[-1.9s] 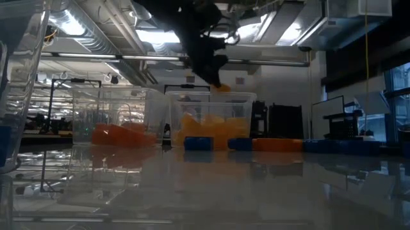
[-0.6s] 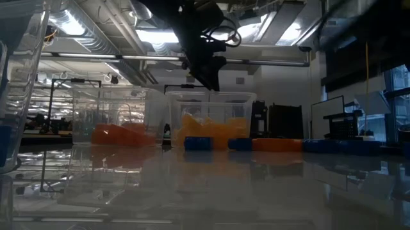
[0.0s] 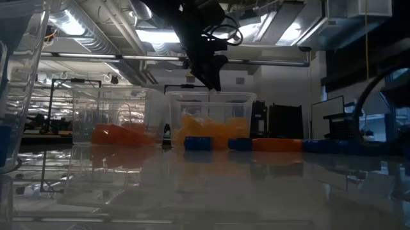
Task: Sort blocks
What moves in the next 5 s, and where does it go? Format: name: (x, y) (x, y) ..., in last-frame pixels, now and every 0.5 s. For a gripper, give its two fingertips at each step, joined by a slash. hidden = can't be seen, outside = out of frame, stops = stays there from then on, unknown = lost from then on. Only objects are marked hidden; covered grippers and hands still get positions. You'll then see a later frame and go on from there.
orange block: hidden hidden hidden hidden hidden (313, 118) (201, 64) (169, 53) (150, 67) (147, 103) (147, 130)
robot's left gripper: (212, 88)/(218, 90) (212, 88)/(218, 90) (212, 88)/(218, 90) (212, 72)/(218, 73) (186, 28)/(193, 24) (142, 4)/outside (119, 12)/outside (136, 17)/outside (129, 10)/outside (125, 5)/outside (125, 6)/outside
robot's right gripper: outside outside outside outside outside (280, 118)/(277, 115) (185, 41)/(189, 42) (163, 36)/(168, 36) (143, 57)/(148, 56) (140, 62)/(150, 60) (156, 61)/(163, 57)

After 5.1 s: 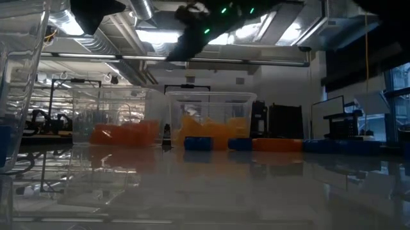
blue block: (359, 148) (359, 148) (359, 148) (359, 148) (359, 148) (359, 148) (359, 148) (313, 103) (256, 48) (211, 3) hidden
robot's left gripper: (125, 6)/outside (125, 6)/outside (125, 6)/outside (125, 6)/outside (125, 6)/outside (125, 6)/outside (125, 6)/outside (125, 6)/outside (125, 5)/outside outside outside
robot's right gripper: (167, 59)/(172, 55) (266, 65)/(261, 65) (317, 101)/(305, 99) (353, 133)/(340, 132) (340, 139)/(334, 137) (362, 150)/(354, 147) (366, 159)/(360, 156) (357, 149)/(355, 149) (281, 114)/(278, 119) outside outside

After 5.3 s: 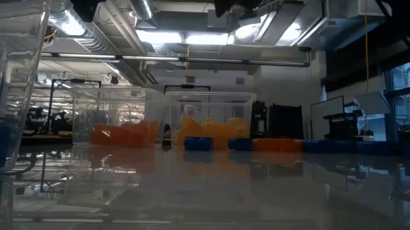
robot's left gripper: outside outside outside (132, 13)/outside (167, 51)/(170, 40) (204, 88)/(211, 84) (228, 116)/(235, 117) (207, 130)/(213, 134) (201, 136)/(209, 139) (201, 140)/(208, 144) (211, 123)/(215, 125)
robot's right gripper: outside outside outside outside (244, 36)/(235, 27) (291, 52)/(279, 41) (307, 72)/(292, 60) (323, 90)/(307, 77) (326, 95)/(309, 83) stops

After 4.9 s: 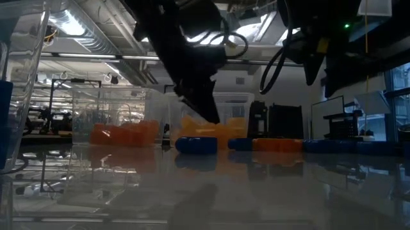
rounded blue block: (196, 145) (196, 145) (192, 145) (183, 146) (171, 146) (159, 147) (153, 147) (152, 148) (152, 148) (154, 148) (156, 147)
robot's left gripper: (211, 123)/(216, 124) (211, 127)/(210, 128) (200, 134)/(197, 132) (190, 144)/(186, 139) (172, 147)/(166, 138) (159, 145)/(155, 141) (152, 139)/(151, 139) (152, 139)/(152, 139) (153, 139)/(153, 139) (152, 139)/(152, 139) (151, 136)/(150, 131)
robot's right gripper: (326, 96)/(309, 84) (326, 99)/(308, 88) (324, 100)/(307, 89) (325, 101)/(308, 90) (325, 101)/(308, 90) (326, 101)/(308, 90) (317, 103)/(301, 92) (249, 84)/(241, 74) (183, 119)/(176, 101) (154, 155)/(154, 140) (162, 160)/(164, 144)

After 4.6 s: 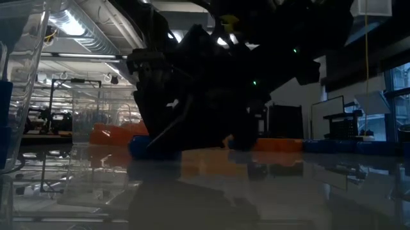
rounded blue block: (154, 148) (157, 146) (154, 145) (152, 144) (153, 143) (155, 145) (156, 146) (156, 147) (156, 147) (160, 147) (163, 147)
robot's left gripper: (152, 139)/(152, 138) (151, 136)/(150, 129) (152, 136)/(152, 130) (135, 132)/(135, 128) (139, 131)/(139, 126) (111, 134)/(108, 125) (126, 135)/(128, 125) (138, 141)/(142, 133) (130, 143)/(135, 136) (143, 126)/(146, 121) (135, 116)/(138, 112)
robot's right gripper: (157, 158)/(158, 143) (162, 161)/(164, 144) (165, 160)/(169, 142) (169, 165)/(173, 147) (167, 165)/(171, 148) (167, 165)/(170, 149) (167, 165)/(170, 149) (168, 167)/(172, 150) (168, 168)/(172, 153) (171, 157)/(177, 143) (173, 157)/(178, 143)

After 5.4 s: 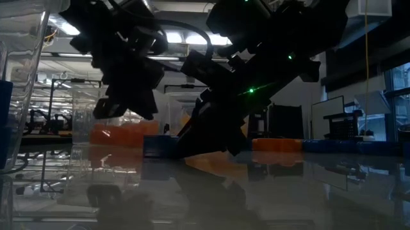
blue block: (4, 104) (4, 104) (4, 104) (4, 104) (4, 104) (4, 104) (4, 104) (17, 104) (26, 104) (31, 105) (31, 105)
rounded blue block: (163, 147) (163, 147) (161, 144) (160, 139) (158, 132) (131, 13) hidden hidden (3, 66) (6, 68) (6, 68)
clear bin of blue blocks: (16, 84) (16, 84) (16, 84) (16, 84) (16, 84) (16, 84) (16, 84) (27, 87) (35, 89) (38, 90) (38, 90)
robot's left gripper: (151, 118)/(154, 114) (135, 131)/(142, 123) (154, 149)/(165, 136) (164, 139)/(169, 132) (157, 130)/(157, 129) (132, 13)/(131, 12) outside outside outside outside outside
robot's right gripper: (172, 156)/(178, 143) (172, 155)/(178, 142) (170, 153)/(176, 140) (171, 154)/(177, 141) (185, 124)/(189, 113) (228, 81)/(226, 75) (257, 92)/(251, 82) (297, 114)/(300, 106) (303, 120)/(309, 114) stops

